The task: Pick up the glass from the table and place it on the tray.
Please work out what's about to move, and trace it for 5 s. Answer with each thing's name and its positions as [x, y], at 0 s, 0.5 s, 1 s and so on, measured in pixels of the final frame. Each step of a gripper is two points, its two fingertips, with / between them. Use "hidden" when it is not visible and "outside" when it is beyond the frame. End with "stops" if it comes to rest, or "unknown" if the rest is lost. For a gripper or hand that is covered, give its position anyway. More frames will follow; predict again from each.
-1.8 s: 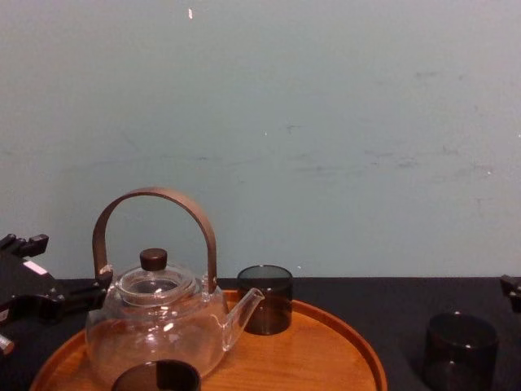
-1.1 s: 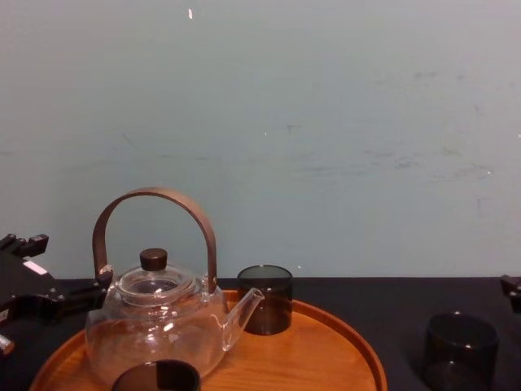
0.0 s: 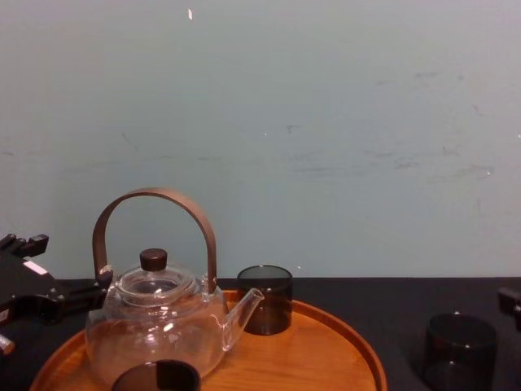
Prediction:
right gripper: [503, 299]/[519, 273] [518, 344]/[519, 311] [448, 389]/[496, 379] outside outside [478, 389]/[518, 372] [466, 389]/[509, 377] [456, 389]/[502, 382] outside outside outside

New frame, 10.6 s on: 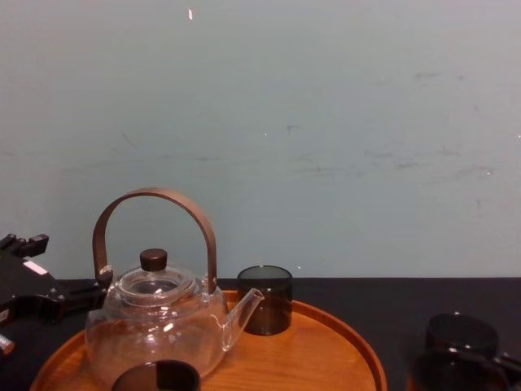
smoky gray glass cup: [457, 389] [425, 370] [394, 357] [343, 356] [297, 361] [281, 374] [274, 382] [269, 389] stops
right gripper: [413, 389]/[464, 364] [384, 378]/[435, 335] [353, 366]/[404, 321] [307, 365]/[358, 320] [262, 372]/[313, 325] [243, 388]/[295, 341] [236, 389]/[288, 354] [230, 389]/[282, 366] [235, 389]/[287, 370] [244, 389]/[296, 374] [252, 389]/[306, 378]

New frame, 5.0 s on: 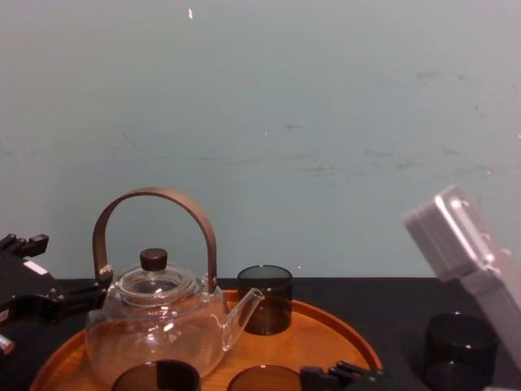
right gripper: [252, 389]/[306, 378] [309, 389]/[361, 389] [409, 389]/[458, 374] [451, 376]/[484, 352] [493, 360]/[511, 330] [493, 348]/[519, 318] [468, 341]/[510, 315] [445, 338]/[495, 313] [431, 343]/[481, 319] [427, 346]/[475, 323] [420, 356]/[468, 332]

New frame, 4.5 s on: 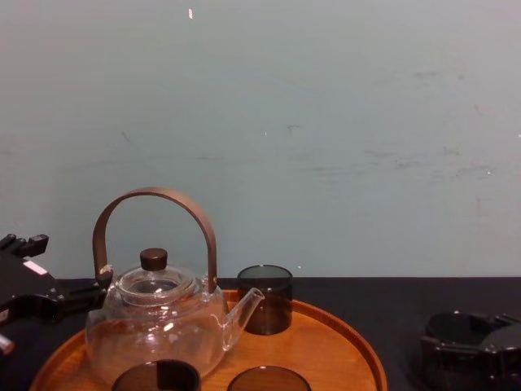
smoky gray glass cup: [460, 354] [455, 352] [454, 352] [453, 352] [433, 338] [399, 315] [350, 313] [311, 323] [300, 336] [298, 340] [296, 345]
right gripper: [427, 346]/[475, 323] [420, 356]/[468, 332] [422, 354]/[467, 333] [422, 354]/[466, 333] [403, 340]/[446, 319] [370, 317]/[411, 296] [321, 315]/[361, 291] [283, 325]/[323, 299] [274, 338]/[313, 310] [272, 342]/[313, 313] [271, 345]/[312, 315]

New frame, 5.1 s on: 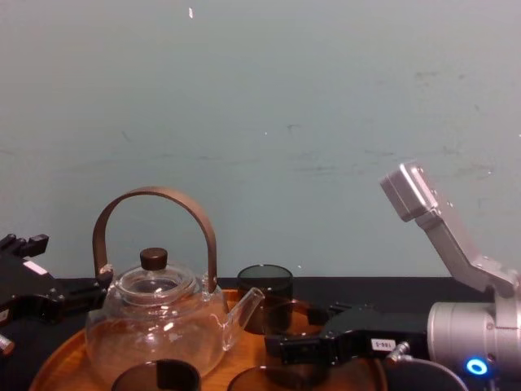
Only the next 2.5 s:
right gripper: [270, 345]/[312, 315] [297, 355]/[340, 321] [339, 358]/[383, 321] [422, 322]/[473, 294] [443, 309]/[497, 282] [440, 310]/[494, 283]

